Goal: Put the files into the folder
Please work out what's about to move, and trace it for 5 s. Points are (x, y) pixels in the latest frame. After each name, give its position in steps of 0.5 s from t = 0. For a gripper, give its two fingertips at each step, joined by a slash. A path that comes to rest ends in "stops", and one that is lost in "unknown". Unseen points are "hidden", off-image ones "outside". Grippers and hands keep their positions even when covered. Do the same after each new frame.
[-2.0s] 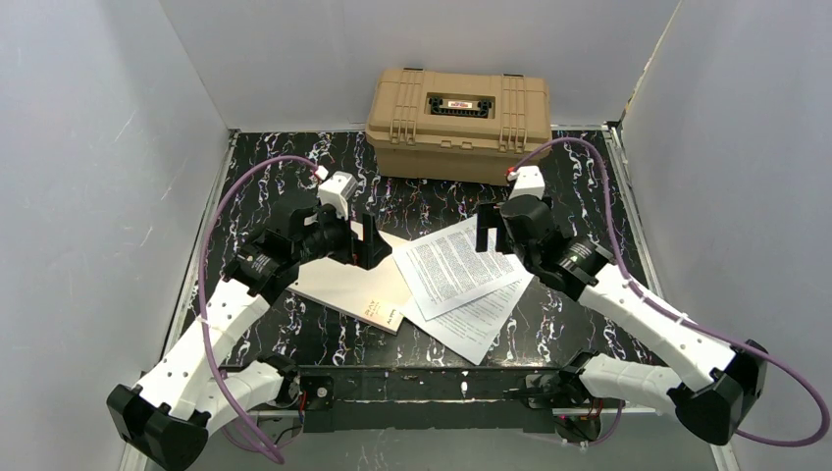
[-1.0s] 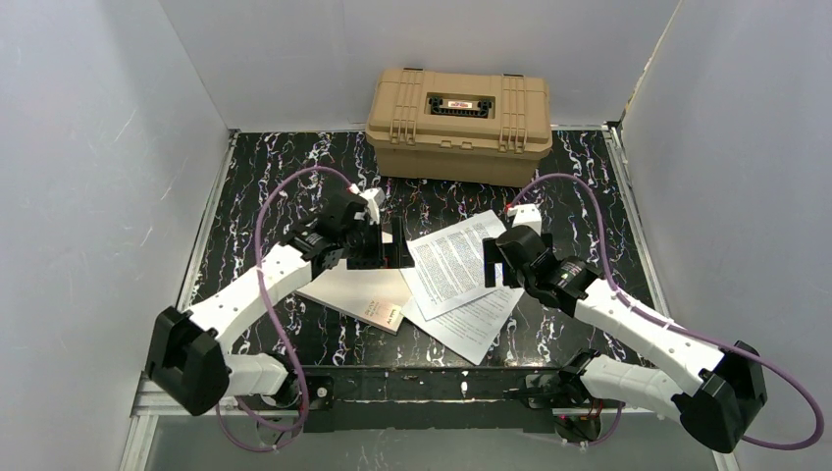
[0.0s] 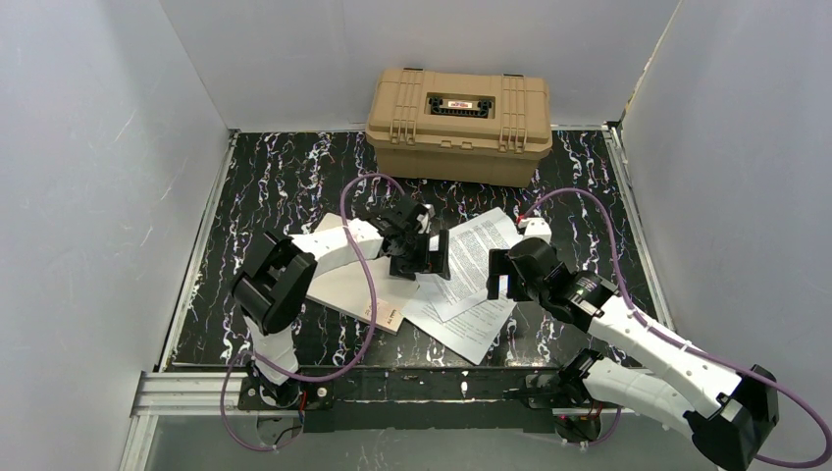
densely printed paper sheet: (471, 263) (486, 263) (508, 258) (518, 246) stops
printed paper sheet: (465, 295) (485, 298) (517, 290) (536, 276) stops
robot's left gripper: (419, 279)/(451, 277) (443, 298)/(475, 299) (478, 302)/(509, 304) (502, 289)/(533, 292) (479, 253)/(514, 261) (392, 270)/(430, 275) (347, 297)/(380, 286) (339, 314)/(368, 294) (340, 318)/(366, 295) (340, 309)/(365, 286) (338, 305)/(365, 283)
robot's right gripper: (488, 283)/(525, 282) (498, 280)/(537, 283) (516, 266)/(555, 275) (532, 255)/(571, 266) (532, 244)/(572, 254) (482, 245)/(521, 246) (443, 255)/(479, 247) (410, 246)/(442, 234) (393, 252)/(422, 241) (393, 250)/(419, 240) (403, 266)/(428, 256)

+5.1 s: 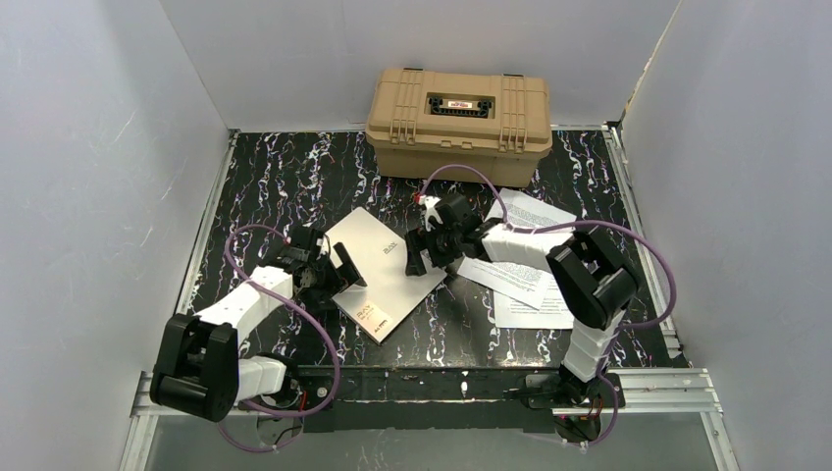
beige folder with black interior: (372, 269) (392, 277) (412, 278) (416, 278) (416, 278) (416, 278) (417, 278) (419, 278) (419, 276) (418, 273) (418, 269)
robot's left gripper: (338, 305)/(365, 283) (348, 300)/(377, 282) (369, 285)/(399, 271) (361, 293)/(392, 280) (361, 313)/(385, 302) (369, 309)/(391, 294) (371, 307)/(394, 292) (371, 307)/(394, 292) (373, 306)/(397, 288) stops
robot's right gripper: (406, 273)/(431, 262) (421, 304)/(448, 292) (440, 316)/(469, 308) (449, 308)/(481, 301) (449, 305)/(482, 298) (448, 303)/(480, 300) (440, 305)/(471, 304) (441, 304)/(470, 305) (444, 296)/(470, 300) (446, 289)/(468, 296) (445, 269)/(457, 275)

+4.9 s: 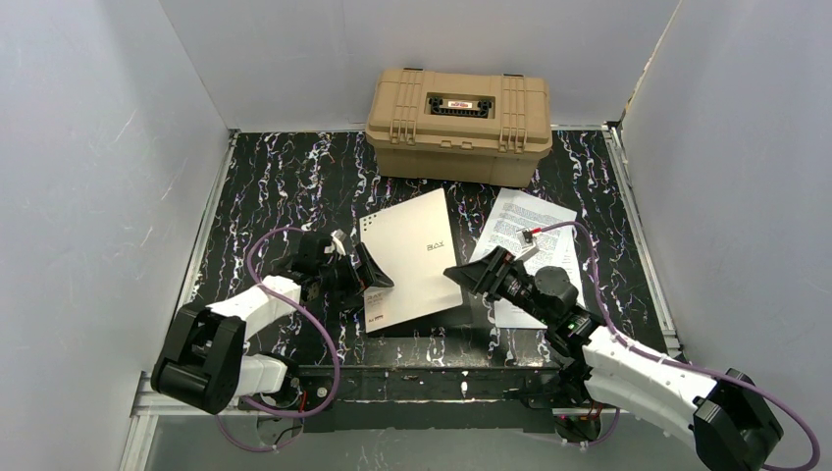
densely printed paper sheet: (524, 245) (524, 245) (524, 245) (524, 245) (524, 245) (524, 245) (524, 245) (524, 245) (530, 247) (541, 251) (541, 251)
robot's left gripper: (372, 302)/(394, 283) (379, 296)/(398, 278) (382, 293)/(399, 276) (382, 293)/(399, 276) (374, 270)/(396, 253) (365, 230)/(392, 212) (364, 222)/(393, 204) (366, 225)/(383, 216) (368, 226)/(368, 226) (366, 230)/(366, 230) (352, 238)/(357, 237)
robot's right gripper: (446, 271)/(459, 277) (439, 274)/(449, 282) (440, 279)/(450, 284) (449, 277)/(450, 277) (446, 270)/(446, 270) (426, 267)/(426, 267) (412, 270)/(412, 270) (389, 276)/(389, 276) (377, 280)/(378, 279) (371, 289)/(411, 263) (407, 275)/(447, 258)

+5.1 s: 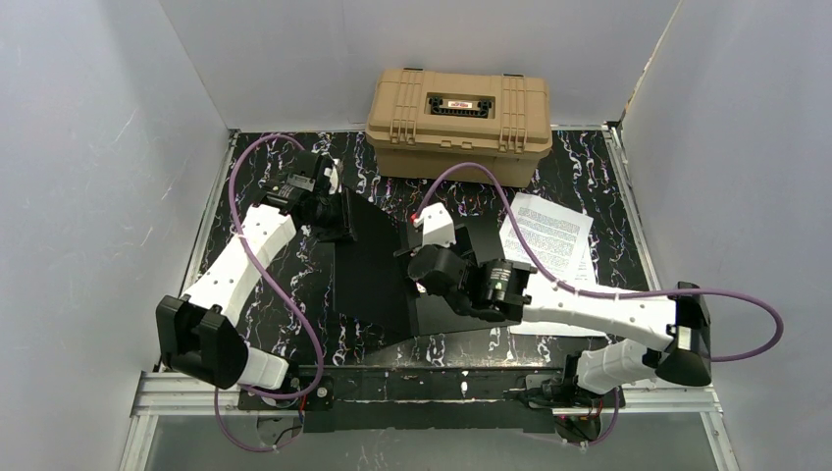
robot's left gripper: (348, 240)/(356, 238) (315, 248)/(343, 243) (300, 259)/(338, 252) (302, 262)/(340, 254) (310, 264)/(347, 256) (325, 287)/(360, 274) (335, 294)/(370, 283) (334, 304)/(369, 295) (333, 311)/(368, 302) stops
robot's right gripper: (408, 273)/(447, 257) (404, 272)/(438, 262) (409, 279)/(436, 273) (409, 274)/(424, 272) (410, 268)/(421, 266) (412, 264)/(424, 261) (410, 257)/(428, 253) (409, 265)/(419, 263) (410, 275)/(416, 273) stops

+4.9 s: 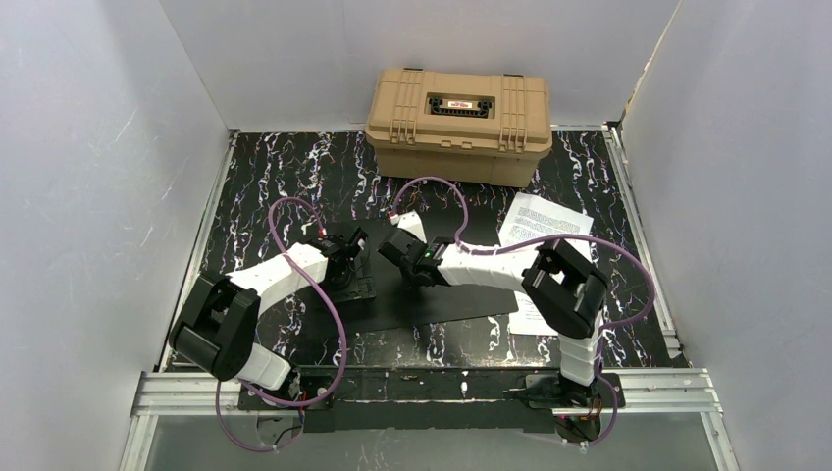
robot's left gripper: (332, 311)/(368, 302) (332, 311)/(367, 302) (331, 310)/(366, 302) (331, 310)/(367, 302) (332, 310)/(367, 302) (331, 310)/(367, 302) (331, 310)/(366, 302) (328, 302)/(365, 292) (322, 276)/(360, 266) stops
robot's right gripper: (415, 278)/(416, 277) (417, 279)/(417, 279) (419, 279)/(419, 279) (424, 277)/(424, 277) (423, 271)/(423, 271) (425, 257)/(425, 257) (444, 255)/(444, 255) (427, 268)/(427, 268) (417, 269)/(417, 269) (414, 253)/(414, 253) (416, 242)/(416, 242)

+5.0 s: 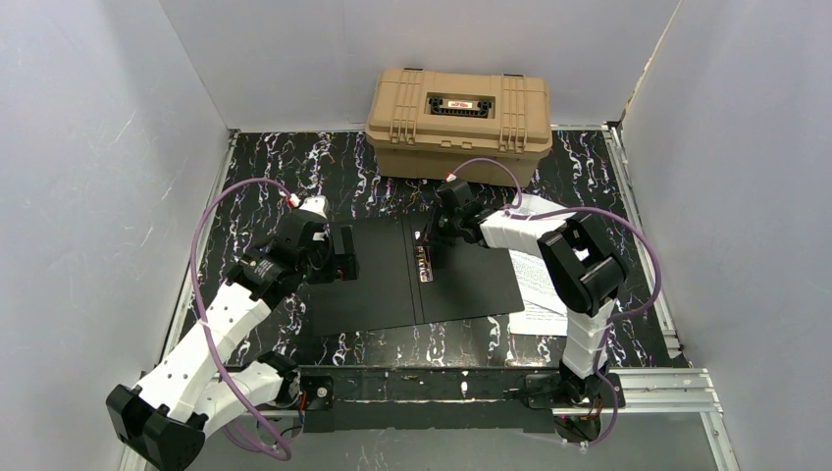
beige folder with black interior: (413, 269) (413, 269) (413, 269) (413, 269) (411, 269) (401, 269) (387, 271) (376, 272) stops
densely printed paper sheet: (541, 251) (541, 251) (541, 251) (541, 251) (538, 251) (528, 251) (517, 255) (510, 260) stops
printed paper sheet: (551, 282) (551, 282) (551, 282) (551, 282) (549, 281) (540, 281) (527, 288) (517, 294) stops
robot's left gripper: (322, 271)/(359, 266) (325, 272)/(363, 267) (330, 273)/(367, 269) (332, 274)/(369, 270) (332, 275)/(369, 270) (332, 275)/(369, 270) (339, 275)/(375, 271) (373, 272)/(406, 268) (436, 265)/(469, 266) (448, 281)/(480, 282) (446, 291)/(477, 292)
robot's right gripper: (417, 242)/(417, 242) (439, 228)/(448, 229) (482, 240)/(513, 246) (488, 252)/(519, 259) (481, 255)/(512, 262) (472, 255)/(499, 261) (451, 267)/(478, 270) (478, 258)/(513, 262) (514, 276)/(549, 287) (512, 289)/(543, 304) (509, 285)/(537, 301)

